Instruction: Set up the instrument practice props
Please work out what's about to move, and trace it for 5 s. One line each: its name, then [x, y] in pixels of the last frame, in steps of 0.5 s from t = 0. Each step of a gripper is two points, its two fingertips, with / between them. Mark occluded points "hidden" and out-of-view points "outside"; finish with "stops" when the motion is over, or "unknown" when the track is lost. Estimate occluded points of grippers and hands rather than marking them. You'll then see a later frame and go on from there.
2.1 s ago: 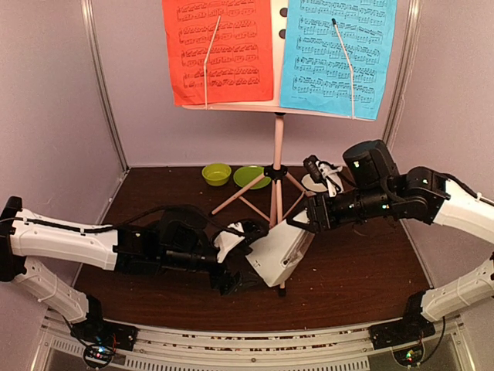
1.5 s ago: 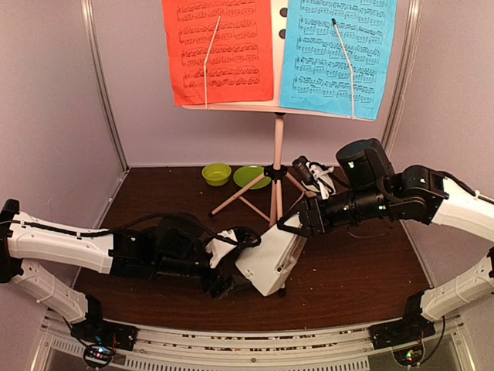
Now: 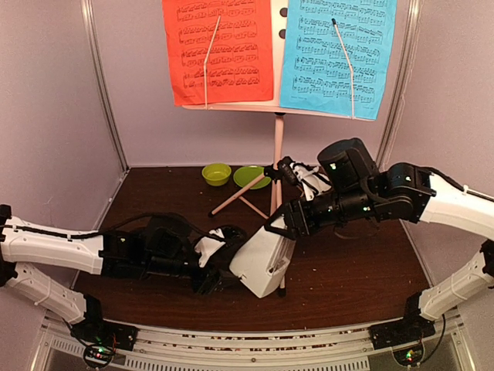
white metronome: [262, 260] [234, 254] [224, 257] [222, 260] [219, 262] [222, 261] [224, 259] [215, 259] [209, 259] [210, 259] [203, 259]
clear plastic metronome cover: [279, 252] [246, 247] [230, 250] [225, 253] [221, 256] [221, 254] [220, 252] [207, 252] [198, 252] [199, 252] [192, 252]
robot's left gripper: [230, 261]/[238, 279] [188, 231]/[206, 245] [171, 241]/[190, 245] [168, 246]/[187, 248] [174, 263]/[188, 263] [191, 262]/[203, 263] [196, 226]/[208, 227] [170, 216]/[187, 221] [175, 221]/[190, 236] [196, 237]/[211, 257] [205, 240]/[217, 253]
robot's right gripper: [266, 226]/[282, 220] [232, 222]/[253, 218] [217, 233]/[239, 230] [193, 230]/[230, 229] [205, 224]/[241, 221] [245, 258]/[260, 249] [235, 266]/[244, 260] [206, 266]/[215, 260] [225, 270]/[238, 264] [233, 269]/[249, 265] [233, 273]/[251, 269]

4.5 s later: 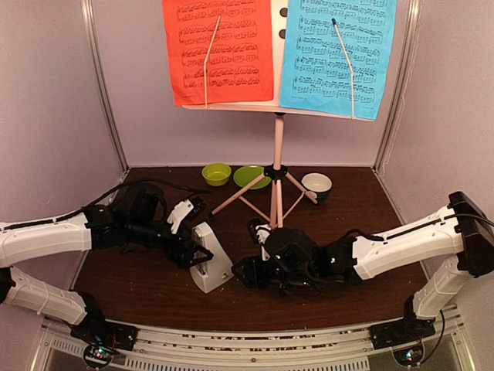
white metronome: [210, 259] [203, 259] [196, 259] [193, 258] [191, 260] [188, 261] stops
clear plastic metronome cover: [199, 252] [192, 252] [185, 251] [182, 250] [179, 252] [177, 253] stops
robot's left gripper: [197, 237]/[211, 257] [205, 240]/[217, 252] [186, 238]/[202, 249] [181, 239]/[198, 246] [177, 241]/[194, 248] [176, 241]/[193, 248] stops
robot's right gripper: [233, 269]/[249, 265] [233, 273]/[251, 269] [224, 281]/[242, 274] [204, 282]/[221, 276] [219, 280]/[229, 276] [206, 276]/[221, 271] [205, 281]/[217, 277] [211, 285]/[225, 280] [200, 277]/[213, 273] stops

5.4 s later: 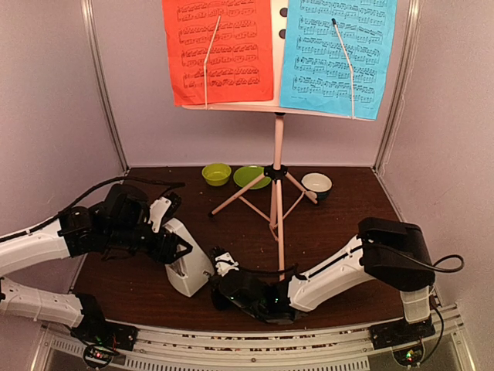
clear plastic metronome cover: [175, 252] [175, 252] [175, 252] [175, 251] [175, 250] [170, 244] [168, 244] [168, 247] stops
robot's left gripper: [175, 239]/[190, 248] [175, 239]/[190, 249] [176, 239]/[191, 250] [175, 237]/[189, 249] [175, 237]/[189, 249] [171, 230]/[184, 243] [169, 229]/[181, 244] [169, 233]/[181, 247] stops
robot's right gripper: [212, 278]/[212, 278] [207, 280]/[216, 276] [205, 279]/[214, 275] [205, 276]/[213, 273] [206, 274]/[208, 273] [202, 269]/[203, 269] [200, 268]/[200, 268] stops

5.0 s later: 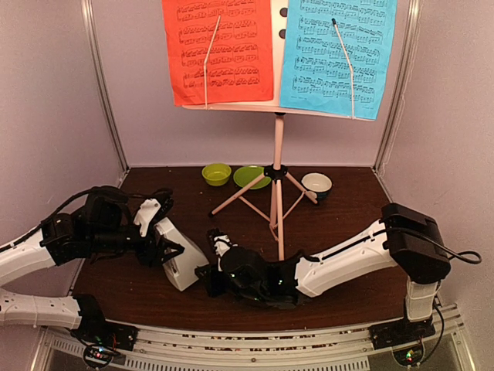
white metronome: [181, 255] [181, 256] [183, 253] [183, 247] [184, 246] [193, 253] [211, 248] [222, 252] [235, 249] [239, 251] [239, 251]
clear plastic metronome cover: [168, 249] [169, 249] [169, 247] [168, 241] [168, 241] [179, 247] [198, 241] [212, 245] [227, 241] [232, 243] [232, 243]
robot's left gripper: [170, 234]/[182, 249] [170, 234]/[183, 249] [172, 233]/[185, 247] [168, 222]/[180, 238] [164, 219]/[175, 237] [179, 231]/[192, 245] [199, 226]/[213, 238] [214, 232]/[229, 244] [227, 228]/[243, 239] [221, 212]/[248, 227] [210, 223]/[232, 241]
robot's right gripper: [198, 270]/[203, 269] [199, 272]/[206, 270] [205, 270]/[206, 269] [206, 258]/[206, 258] [205, 254]/[205, 254] [232, 253]/[240, 262] [252, 245]/[272, 252] [270, 233]/[303, 232] [290, 233]/[323, 227] [285, 230]/[315, 220] [244, 227]/[270, 217]

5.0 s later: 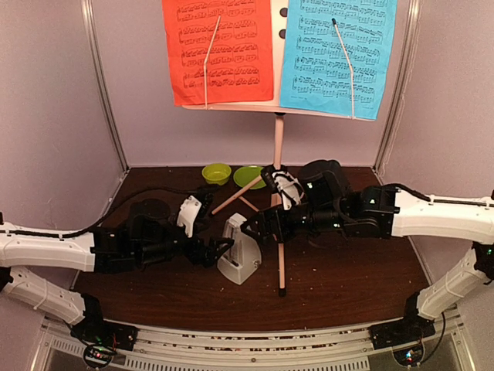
clear plastic metronome cover: [232, 243] [232, 243] [232, 243] [232, 243] [230, 244] [228, 246] [229, 245] [230, 244] [229, 244] [226, 245] [220, 244]
robot's left gripper: [210, 223]/[232, 241] [222, 223]/[242, 243] [226, 219]/[243, 236] [228, 217]/[241, 230] [225, 221]/[236, 231] [224, 223]/[233, 234] [229, 222]/[239, 232] [230, 220]/[240, 231] [228, 222]/[238, 232] [225, 224]/[234, 235] [216, 226]/[226, 236]
robot's right gripper: [243, 227]/[268, 217] [238, 211]/[253, 212] [238, 219]/[248, 221] [240, 217]/[247, 218] [239, 220]/[245, 220] [238, 221]/[244, 220] [241, 218]/[251, 218] [240, 218]/[251, 219] [239, 218]/[249, 219] stops

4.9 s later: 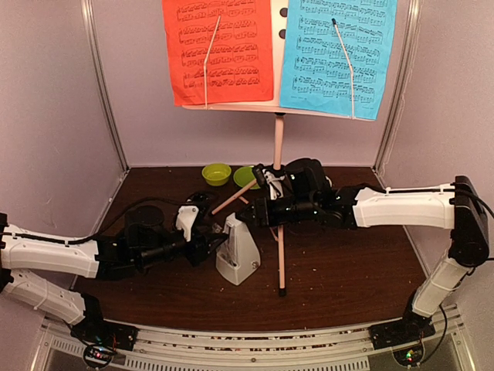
clear plastic metronome cover: [223, 245] [198, 238] [180, 235] [173, 238] [173, 239] [173, 240] [173, 240] [173, 240] [173, 240] hidden hidden
robot's left gripper: [217, 226]/[226, 236] [191, 215]/[201, 223] [176, 208]/[187, 211] [173, 219]/[184, 221] [167, 215]/[187, 219] [156, 202]/[177, 206] [166, 208]/[184, 213] [184, 222]/[198, 232] [195, 224]/[211, 234] [193, 241]/[207, 245] [200, 247]/[210, 250]
robot's right gripper: [239, 219]/[247, 218] [238, 218]/[248, 217] [236, 220]/[252, 217] [234, 226]/[256, 222] [233, 225]/[258, 219] [230, 230]/[252, 222] [235, 234]/[246, 227] [234, 233]/[241, 226] [229, 242]/[240, 225] [256, 250]/[265, 241] [251, 249]/[255, 246]

